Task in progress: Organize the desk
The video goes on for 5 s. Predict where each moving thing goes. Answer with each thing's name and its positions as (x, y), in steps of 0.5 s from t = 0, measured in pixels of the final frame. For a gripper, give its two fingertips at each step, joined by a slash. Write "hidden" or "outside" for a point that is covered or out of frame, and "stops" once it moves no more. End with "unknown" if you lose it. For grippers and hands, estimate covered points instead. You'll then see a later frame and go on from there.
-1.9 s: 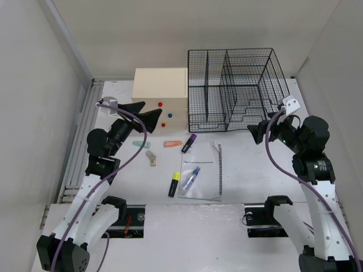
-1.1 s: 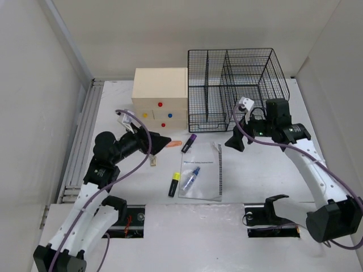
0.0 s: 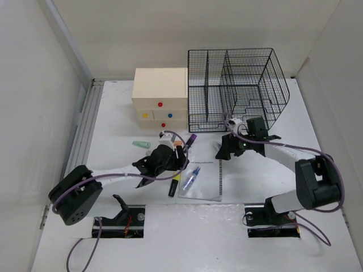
white instruction booklet: (201, 171) (201, 171) (206, 170) (212, 137) (214, 102) (214, 69) (221, 55) (229, 48) (221, 63) (219, 73) (221, 77)
clear spray bottle with blue cap: (191, 179) (191, 179) (194, 179) (202, 178) (212, 180) (216, 181) stops
robot's left gripper: (178, 160)/(188, 160) (186, 160)/(190, 161) (194, 160)/(199, 161) (190, 156)/(200, 158) (186, 156)/(197, 159) (183, 155)/(194, 157) (182, 154)/(192, 157) (181, 155)/(192, 157) (181, 153)/(191, 155) stops
robot's right gripper: (215, 157)/(225, 152) (206, 163)/(214, 157) (212, 157)/(212, 157) (222, 128)/(222, 128) (222, 94)/(222, 94) (225, 67)/(225, 67) (230, 53)/(230, 53) (233, 52)/(233, 52) (218, 71)/(218, 71) (216, 74)/(216, 74) (219, 81)/(219, 81)

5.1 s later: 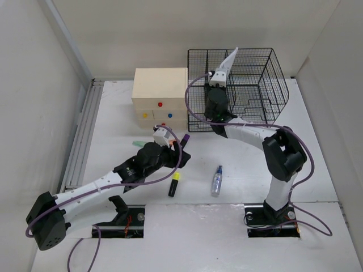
white instruction booklet: (222, 78) (217, 83) (212, 86) stops
wide wooden drawer with red knob: (160, 97) (160, 97) (160, 97) (160, 97) (160, 97) (160, 97) (160, 97) (160, 97) (160, 99) (161, 109) (160, 110)
robot's left gripper: (179, 153)/(189, 155) (178, 152)/(189, 154) (173, 142)/(187, 144) (156, 112)/(164, 110) (160, 110)/(168, 108) (155, 106)/(162, 104) (160, 107)/(163, 107) (154, 105)/(162, 103) (158, 104)/(161, 103) (160, 120)/(163, 119) (158, 134)/(176, 130)
robot's right gripper: (219, 82)/(219, 82) (218, 89)/(218, 89) (207, 95)/(226, 90) (224, 79)/(229, 76) (217, 102)/(221, 98) (217, 102)/(221, 98) (217, 102)/(221, 98) (216, 103)/(220, 98) (216, 103)/(220, 98) (215, 104)/(219, 99) (211, 119)/(217, 105)

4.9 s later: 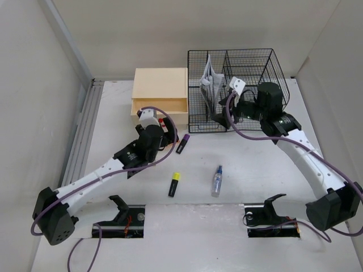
robot's left gripper: (158, 133)/(175, 129) (148, 124)/(152, 124) (142, 128)/(150, 128) (142, 129)/(150, 128) (143, 130)/(151, 130) (141, 131)/(149, 131) (137, 132)/(145, 131) (139, 134)/(147, 134) stops
robot's right gripper: (211, 117)/(218, 103) (214, 140)/(213, 127) (220, 167)/(213, 159) (224, 176)/(215, 169) (225, 185)/(215, 180) (218, 183)/(213, 181) (199, 161)/(195, 155) (168, 113)/(169, 106) (166, 107)/(167, 100) (164, 105)/(164, 105) (160, 123)/(160, 123)

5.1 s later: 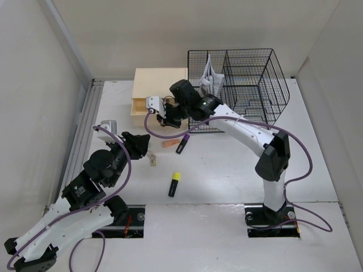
wide wooden drawer with red knob: (160, 110) (160, 101) (160, 97) stops
small wooden drawer with yellow knob: hidden (145, 112) (145, 112) (145, 112) (145, 112) (145, 112) (145, 113) (145, 118) (144, 121) stops
robot's left gripper: (141, 135)/(148, 135) (142, 135)/(151, 134) (147, 137)/(158, 131) (142, 124)/(145, 119) (146, 118)/(151, 112) (142, 119)/(146, 114) (143, 116)/(145, 114) (143, 128)/(145, 126) (140, 140)/(149, 130) (125, 133)/(132, 126) (112, 134)/(118, 130)
robot's right gripper: (161, 125)/(161, 125) (170, 103)/(170, 103) (171, 112)/(179, 98) (205, 83)/(207, 81) (204, 93)/(205, 91) (203, 95)/(205, 93) (204, 95)/(205, 93) (197, 112)/(198, 107) (183, 150)/(179, 140) (182, 178)/(175, 172) (176, 183)/(169, 177)

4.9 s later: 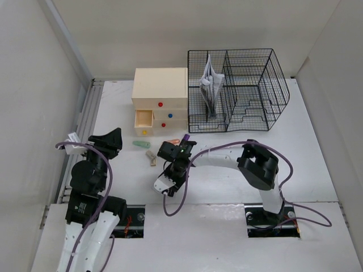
yellow-capped highlighter: (174, 185) (172, 185) (162, 178) hidden hidden hidden hidden hidden (148, 119) stops
robot's left gripper: (112, 133)/(118, 128) (109, 136)/(115, 131) (108, 138)/(115, 133) stops
robot's right gripper: (177, 184)/(170, 178) (177, 184)/(170, 180) (171, 180)/(167, 176) (141, 129)/(141, 124) (142, 114)/(143, 109) (143, 117)/(144, 112) (142, 123)/(144, 118) (143, 123)/(146, 115) (146, 118)/(146, 118) (168, 126)/(167, 124) (184, 150)/(181, 147)

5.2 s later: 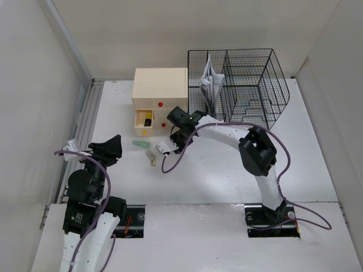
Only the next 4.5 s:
purple-capped highlighter: (183, 144) (183, 144) (178, 143) (168, 139) (144, 112) (137, 115) (141, 108) (141, 112) (143, 121) (143, 124)
robot's right gripper: (182, 146)/(178, 142) (182, 147)/(178, 143) (187, 150)/(183, 147) (175, 151)/(173, 147) (137, 114)/(137, 107) (132, 116)/(133, 111) (137, 110)/(139, 106) (138, 114)/(140, 109) (140, 117)/(141, 111) (137, 123)/(137, 123)

